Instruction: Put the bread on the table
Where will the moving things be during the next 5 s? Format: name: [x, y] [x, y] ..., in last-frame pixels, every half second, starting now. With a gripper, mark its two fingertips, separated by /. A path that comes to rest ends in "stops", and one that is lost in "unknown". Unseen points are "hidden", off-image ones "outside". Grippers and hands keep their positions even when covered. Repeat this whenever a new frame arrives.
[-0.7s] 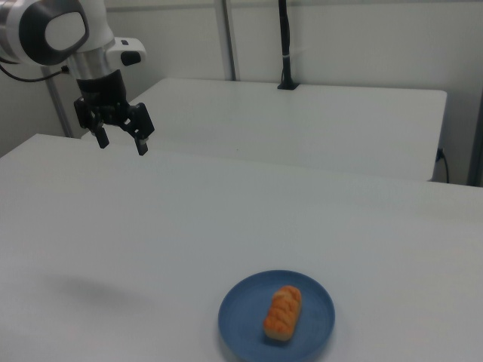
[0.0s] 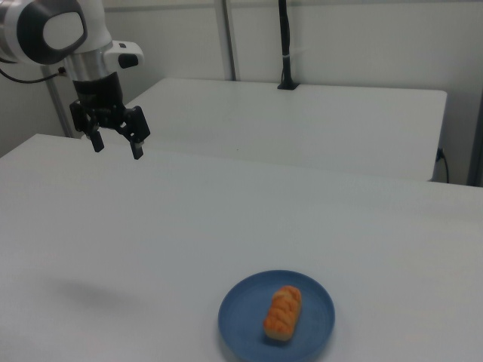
golden bread loaf: [283, 313] [283, 313] [283, 313] [283, 313] [283, 313] [283, 313] [283, 313] [282, 313] [263, 275] [230, 212] [200, 168]
gripper: [139, 157]/[103, 151] [140, 159]/[103, 154] [187, 178]/[147, 171] [260, 233]/[215, 224] [290, 279]/[246, 268] [300, 299]/[258, 289] [307, 315]/[266, 305] [295, 326]/[276, 321] [294, 308]/[276, 305] [261, 230]/[243, 229] [202, 171]/[187, 170]

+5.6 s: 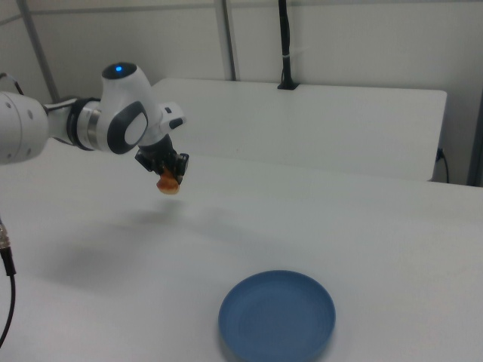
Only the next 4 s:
golden bread loaf: [171, 178] [174, 190] [175, 196] stops
gripper: [180, 182]/[167, 181] [182, 200]/[170, 198] [189, 196]/[165, 194] [187, 167]/[157, 163] [155, 139]/[127, 129] [106, 143]/[81, 129] [98, 155]/[72, 142] [133, 149]/[101, 138] [142, 148]/[110, 138]

